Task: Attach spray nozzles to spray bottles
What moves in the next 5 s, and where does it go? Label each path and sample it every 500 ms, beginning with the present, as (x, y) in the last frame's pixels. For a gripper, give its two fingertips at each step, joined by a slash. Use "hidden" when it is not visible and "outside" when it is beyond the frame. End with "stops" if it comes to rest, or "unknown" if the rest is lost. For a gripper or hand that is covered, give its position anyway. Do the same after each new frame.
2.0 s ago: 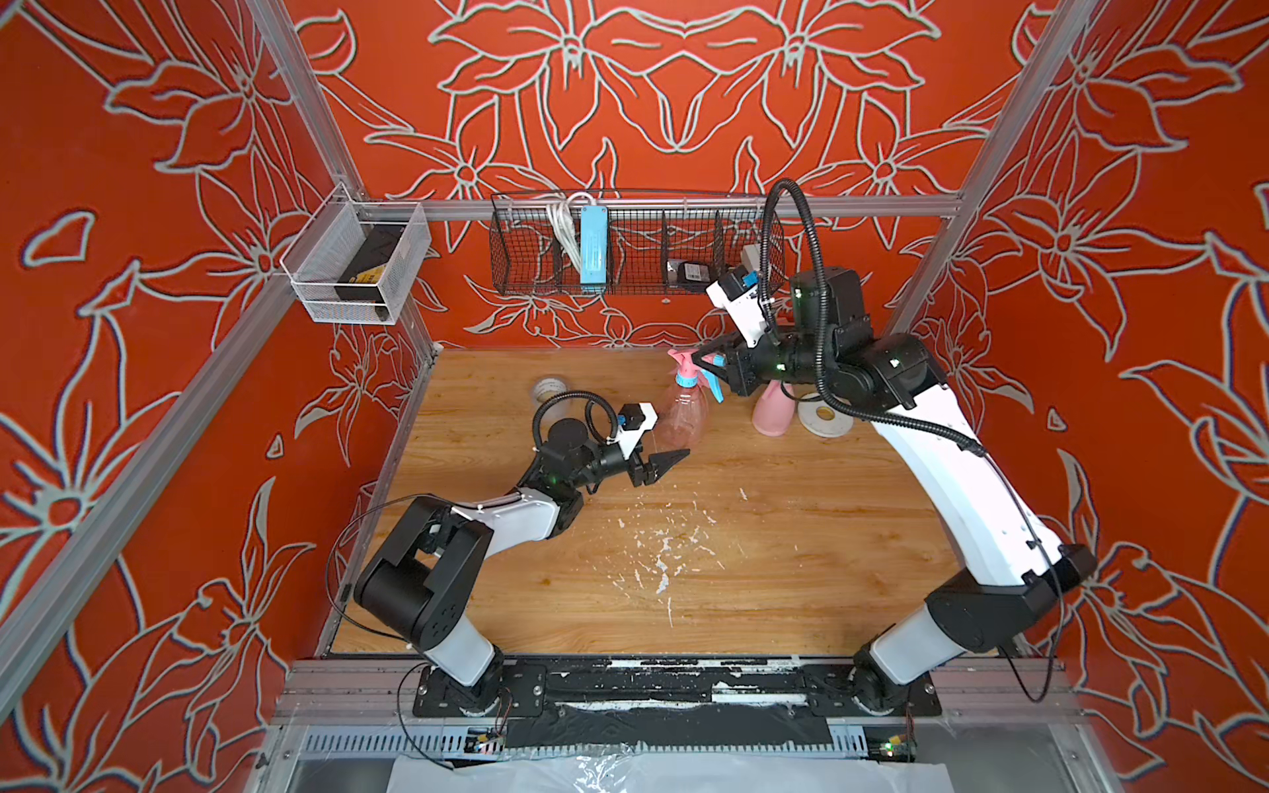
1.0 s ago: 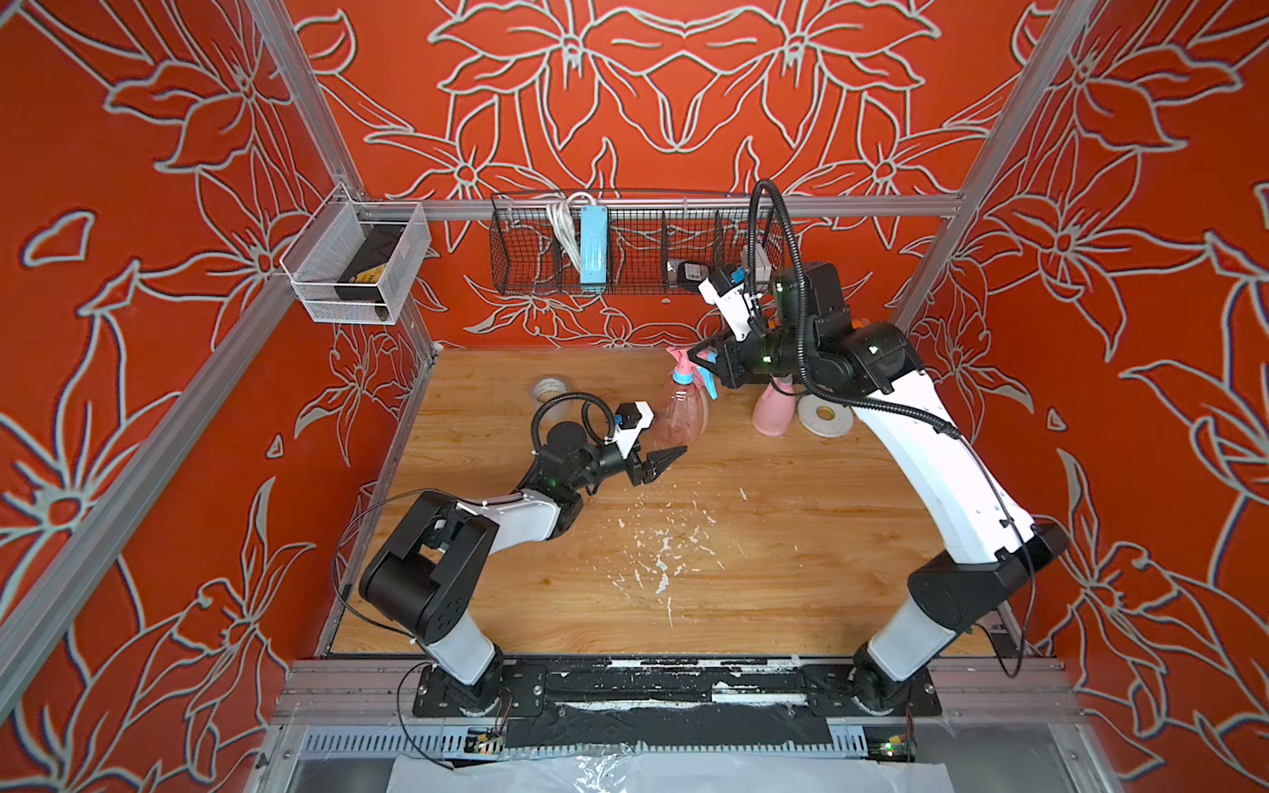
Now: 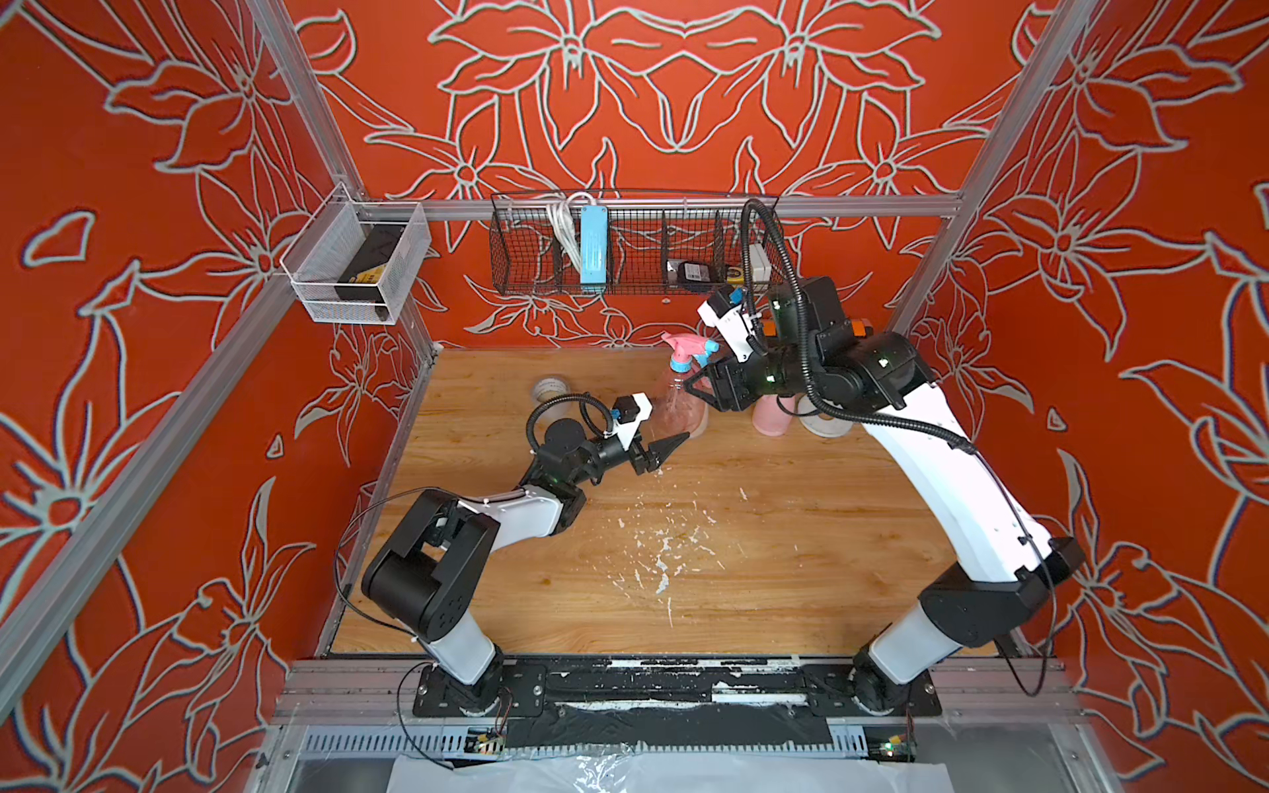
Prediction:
pink and blue spray nozzle: (688, 351) (684, 357) (681, 361) (680, 369) (686, 383) (683, 368) (679, 358) (673, 345) stops
right gripper: (680, 387)/(688, 371) (664, 398)/(674, 383) (683, 373)/(694, 360) (678, 353)/(690, 343) (674, 363)/(682, 353) (690, 359)/(698, 347) (669, 381)/(679, 367) (638, 375)/(649, 363) (652, 348)/(662, 336) (667, 351)/(677, 340) (676, 358)/(684, 348)

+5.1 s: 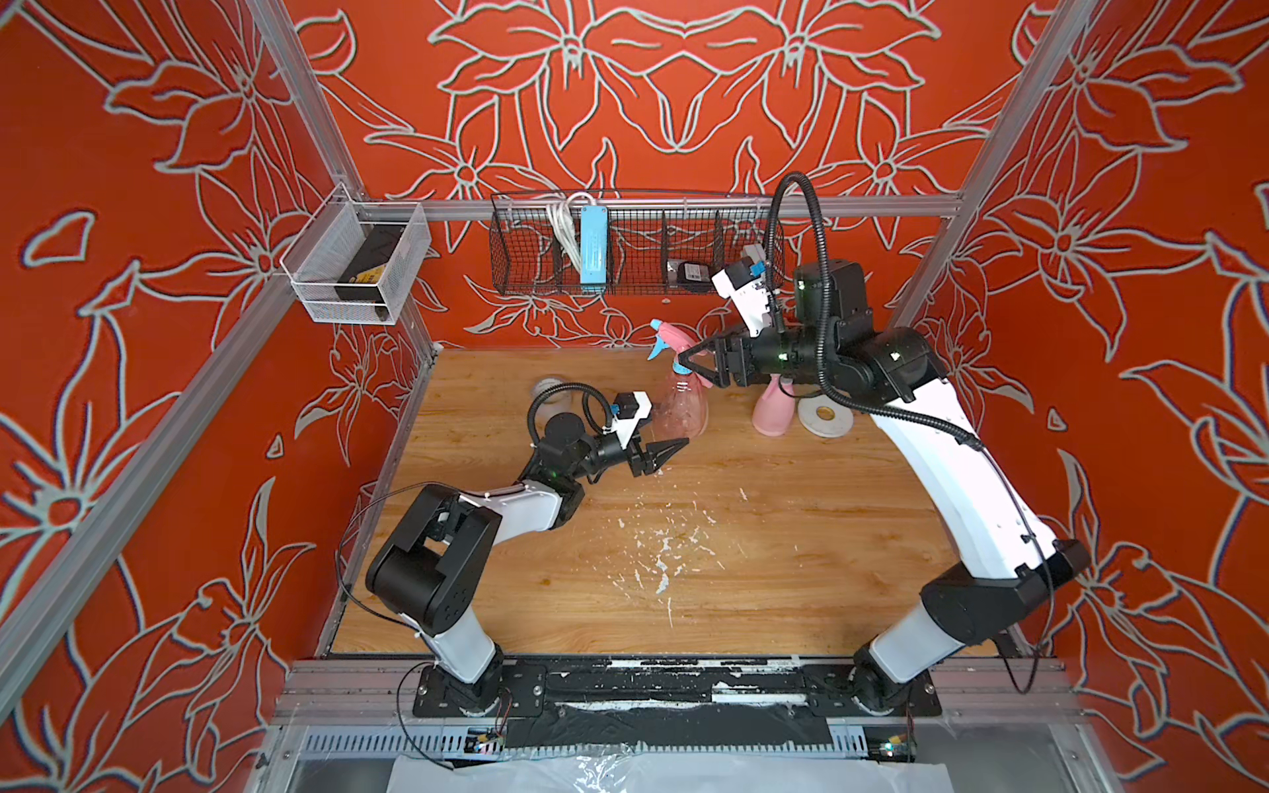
right gripper: (678, 359)/(686, 349) (663, 367)/(673, 356) (648, 375)/(660, 363) (652, 373)/(663, 361) (655, 372)/(666, 360) (658, 371)/(668, 359) (634, 369)/(646, 357) (637, 365)/(648, 353) (690, 305)/(700, 295) (682, 343)/(694, 333) (671, 370)/(683, 358)

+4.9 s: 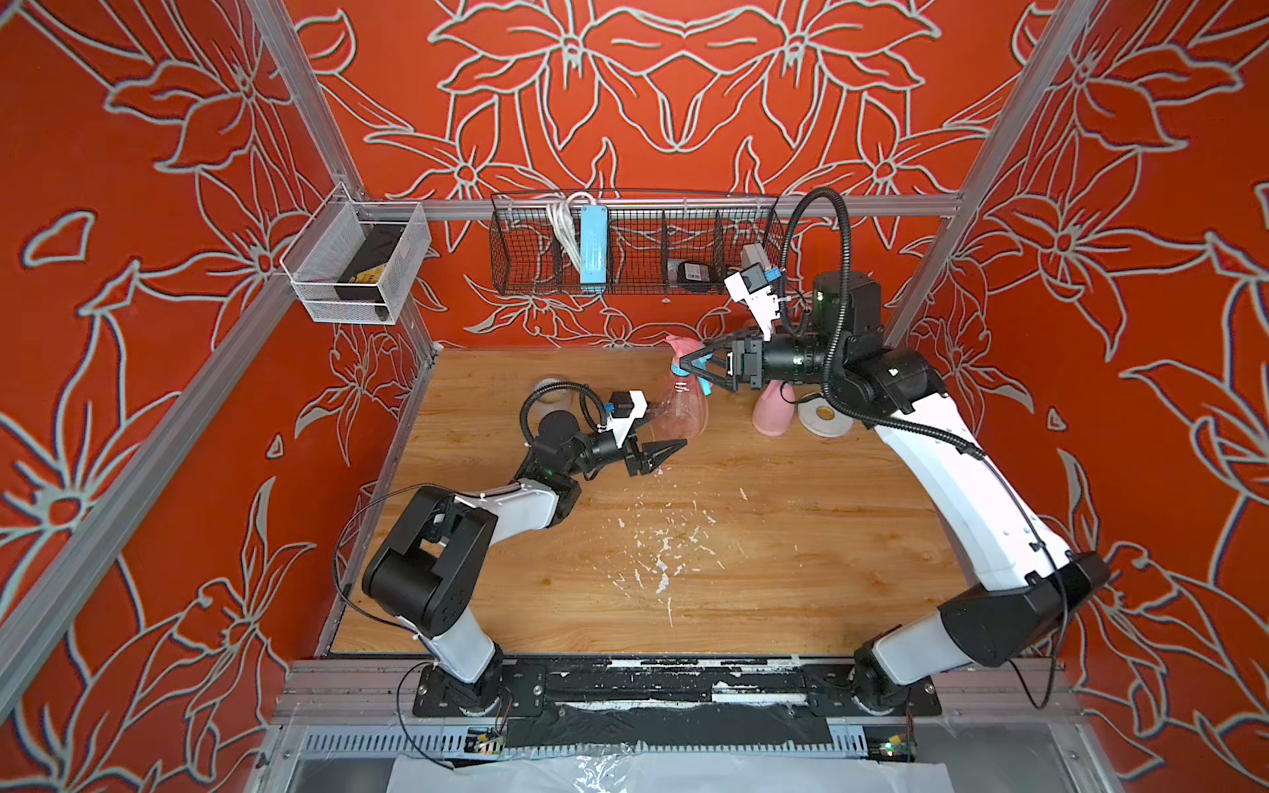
clear pinkish spray bottle: (676, 414) (676, 412) (676, 414) (678, 416) (680, 413) (680, 412) (679, 409) (677, 406) (676, 404) (652, 398) (628, 413)
pink and blue spray nozzle: (688, 357) (676, 353) (678, 359) (674, 355) (674, 346) (675, 343) (675, 338) (671, 337) (666, 339) (640, 345) (614, 365)
left gripper: (688, 440)/(668, 424) (688, 438)/(668, 422) (688, 444)/(664, 422) (690, 448)/(660, 418) (690, 445)/(660, 415) (690, 443)/(660, 413) (691, 436)/(663, 411) (690, 431)/(663, 412) (686, 428)/(660, 414) (621, 438)/(585, 432) (587, 452)/(552, 452)
right gripper: (678, 365)/(690, 353) (644, 391)/(654, 377) (698, 353)/(708, 339) (674, 349)/(686, 337) (677, 350)/(689, 340) (678, 352)/(690, 342) (676, 351)/(688, 342) (670, 353)/(684, 344) (664, 359)/(680, 349) (638, 365)/(654, 355) (610, 389)/(626, 378)

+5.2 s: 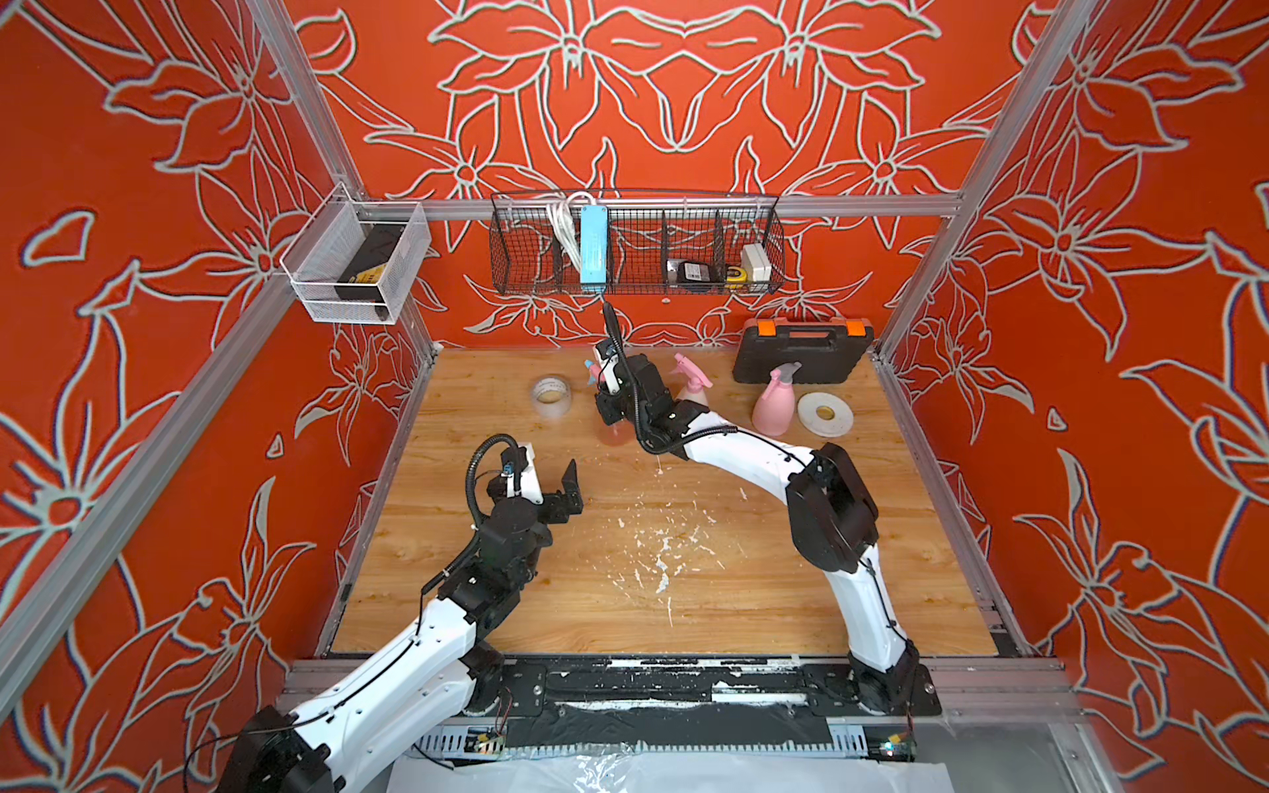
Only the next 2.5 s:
left gripper: (573, 458)/(539, 460) (575, 444)/(539, 444) (537, 434)/(506, 436) (539, 447)/(507, 449) (540, 460)/(509, 462) (541, 468)/(510, 470)
right gripper: (599, 398)/(615, 387) (607, 420)/(621, 406) (688, 395)/(686, 369) (735, 430)/(744, 411) (783, 465)/(802, 453) (811, 486)/(837, 478)

